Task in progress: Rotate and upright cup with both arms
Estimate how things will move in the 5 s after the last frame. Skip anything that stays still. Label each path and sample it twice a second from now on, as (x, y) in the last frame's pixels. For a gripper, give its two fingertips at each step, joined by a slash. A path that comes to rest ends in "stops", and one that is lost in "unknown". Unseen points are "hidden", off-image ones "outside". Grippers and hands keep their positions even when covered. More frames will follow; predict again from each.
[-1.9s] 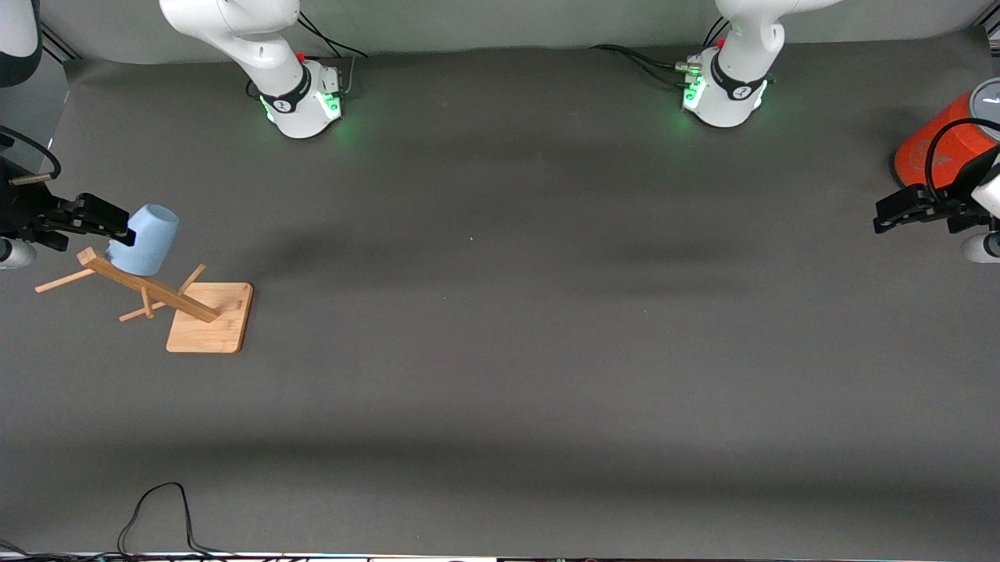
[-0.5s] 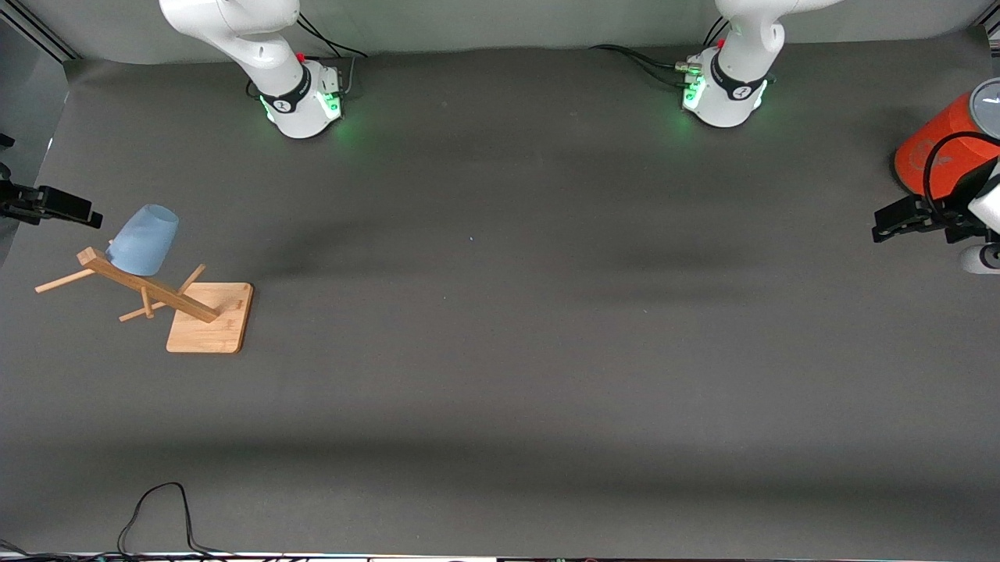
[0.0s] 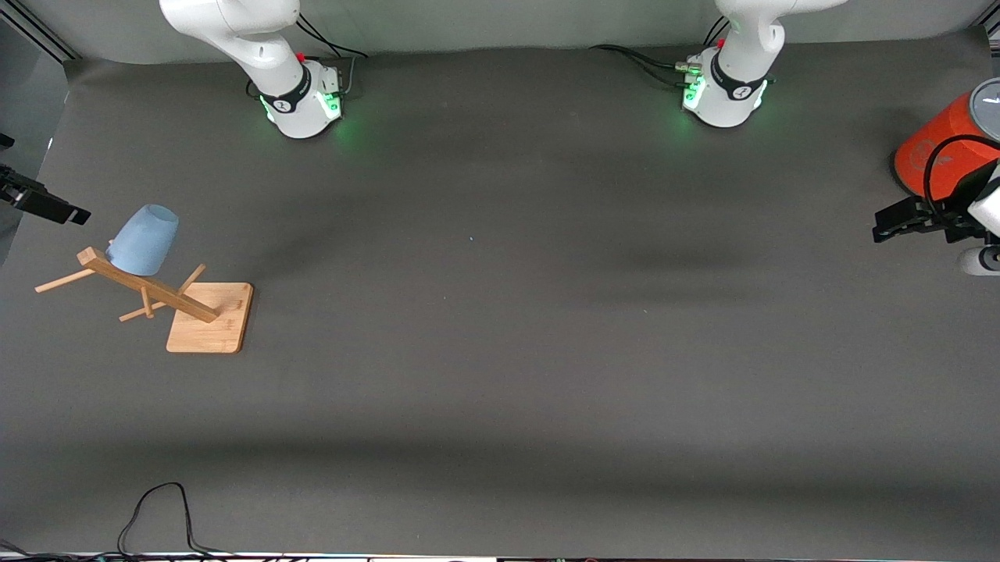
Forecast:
light blue cup: (144, 240) (144, 240) (144, 240) (144, 240) (144, 242) (130, 222) (170, 194) (238, 167) (367, 180) (480, 199) (526, 212)
robot's left gripper: (879, 236)/(946, 237) (877, 237)/(943, 237) (877, 236)/(942, 237) (878, 237)/(940, 239) (872, 237)/(933, 240) (869, 237)/(930, 240) (861, 237)/(922, 239) (860, 237)/(921, 239) stops
robot's right gripper: (42, 192)/(86, 218) (72, 193)/(103, 226) (114, 219)/(141, 250) (131, 232)/(157, 262) (137, 239)/(159, 264) (125, 226)/(147, 252) (141, 189)/(162, 217) (225, 161)/(243, 194) (363, 159)/(374, 196) (472, 188)/(478, 223) (525, 206)/(529, 237)

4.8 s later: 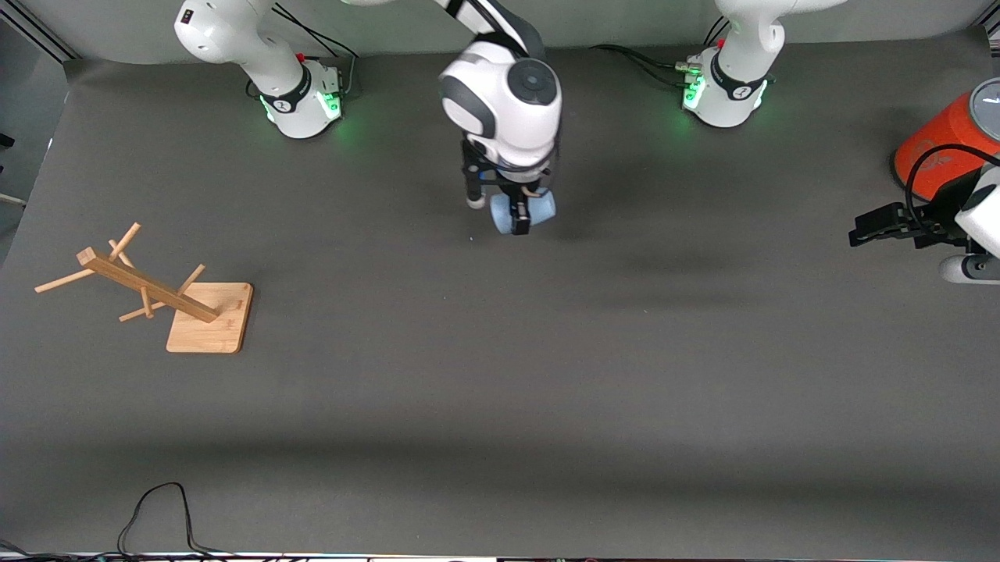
light blue cup: (523, 208) (531, 221) (539, 234) (543, 237) (547, 240) (547, 244) (548, 252) stops
robot's left gripper: (854, 240)/(914, 242) (854, 241)/(914, 243) (853, 241)/(914, 242) (853, 241)/(913, 242) (853, 241)/(913, 242) (840, 241)/(900, 242) (799, 241)/(859, 237) (745, 248)/(802, 235) (646, 257)/(698, 237) (559, 261)/(600, 239) (536, 258)/(570, 236)
robot's right gripper: (510, 198)/(515, 230) (530, 215)/(535, 245) (526, 224)/(530, 253) (526, 224)/(530, 255) (523, 228)/(527, 262) (526, 225)/(530, 260) (496, 196)/(503, 238) (388, 163)/(419, 207) (269, 177)/(322, 204) (174, 205)/(231, 217) (129, 222)/(186, 227)

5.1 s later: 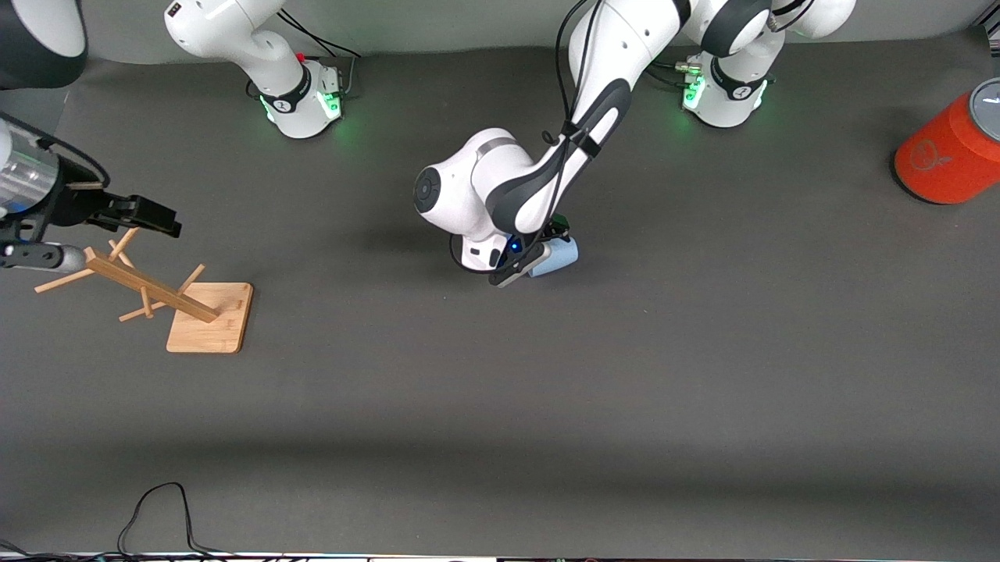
robot's left gripper: (534, 261)/(567, 239) (530, 261)/(562, 241) (548, 252)/(558, 246) (559, 248)/(562, 246) (560, 257)/(565, 255) (584, 252)/(588, 249) (580, 255)/(583, 253) (575, 260)/(578, 258) (568, 262)/(573, 259) (556, 266)/(583, 248) (565, 251)/(608, 234)
robot's right gripper: (120, 225)/(177, 231) (96, 235)/(150, 242) (86, 239)/(142, 244) (81, 242)/(139, 245) (82, 243)/(139, 245) stops

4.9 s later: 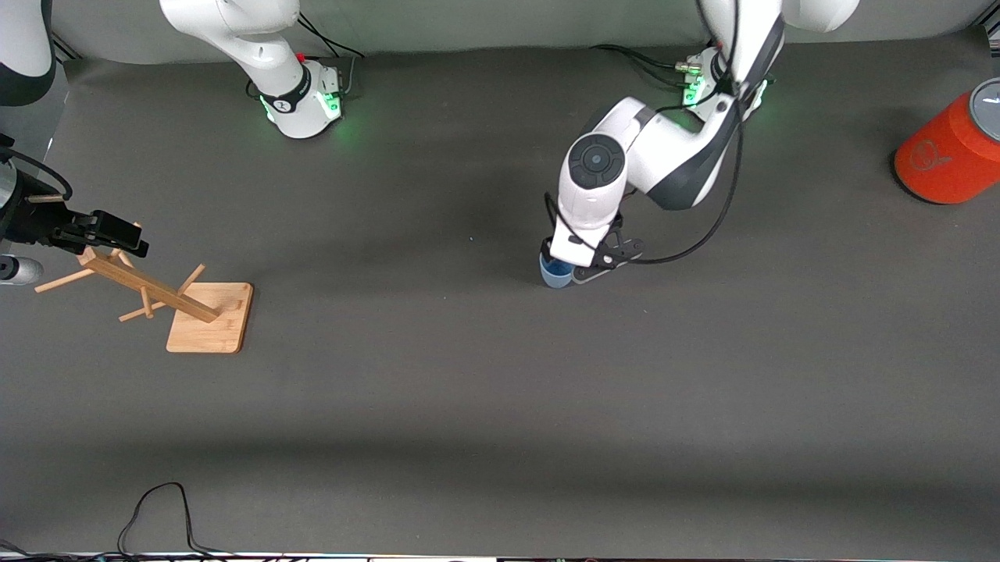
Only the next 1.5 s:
robot's left gripper: (559, 256)/(600, 237) (660, 246)/(715, 239) (774, 239)/(836, 236) (837, 218)/(904, 214)

